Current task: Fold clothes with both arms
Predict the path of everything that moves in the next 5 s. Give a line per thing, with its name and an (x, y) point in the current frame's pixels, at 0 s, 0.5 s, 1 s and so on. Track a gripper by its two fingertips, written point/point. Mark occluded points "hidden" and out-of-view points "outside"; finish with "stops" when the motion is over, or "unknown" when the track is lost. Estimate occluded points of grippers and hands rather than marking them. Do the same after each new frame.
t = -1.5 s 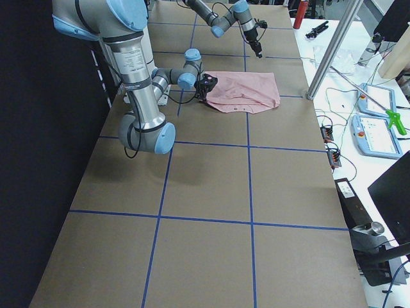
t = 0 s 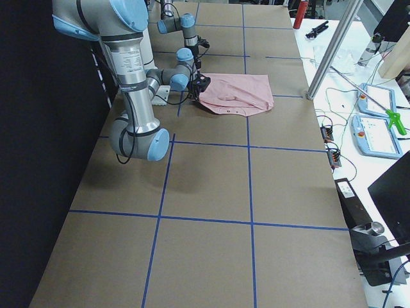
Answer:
pink garment: (236, 93) (235, 93) (235, 93) (231, 93) (225, 93) (228, 95) (231, 96) (235, 97) stops
robot's left gripper: (195, 72)/(198, 75) (194, 73)/(197, 76) (192, 75)/(194, 77) (193, 74)/(193, 74) (187, 58)/(187, 58) (212, 56)/(212, 56) (232, 64)/(232, 64) (243, 67)/(243, 67) (255, 68)/(258, 70) (254, 48)/(255, 50) (255, 15)/(253, 18)
robot's right gripper: (198, 100)/(198, 101) (198, 101)/(197, 101) (198, 100)/(197, 100) (197, 99)/(197, 100) (190, 87)/(189, 88) (215, 81)/(214, 82) (231, 87)/(231, 87) (247, 95)/(247, 96) (269, 104)/(264, 111) (280, 112)/(276, 126) (281, 157)/(285, 175)

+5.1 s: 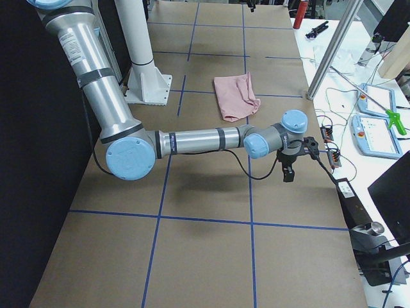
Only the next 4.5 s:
robot's left gripper: (254, 11)/(253, 14) outside outside/(223, 0) outside/(224, 0) outside/(227, 0) outside/(231, 1) stops
robot's right gripper: (281, 162)/(286, 180) (261, 176)/(267, 197) (254, 179)/(259, 200) (252, 182)/(256, 203) (252, 180)/(257, 200) (253, 179)/(257, 200) (253, 179)/(257, 199) (252, 179)/(257, 199) (251, 179)/(255, 199) (250, 180)/(254, 201)

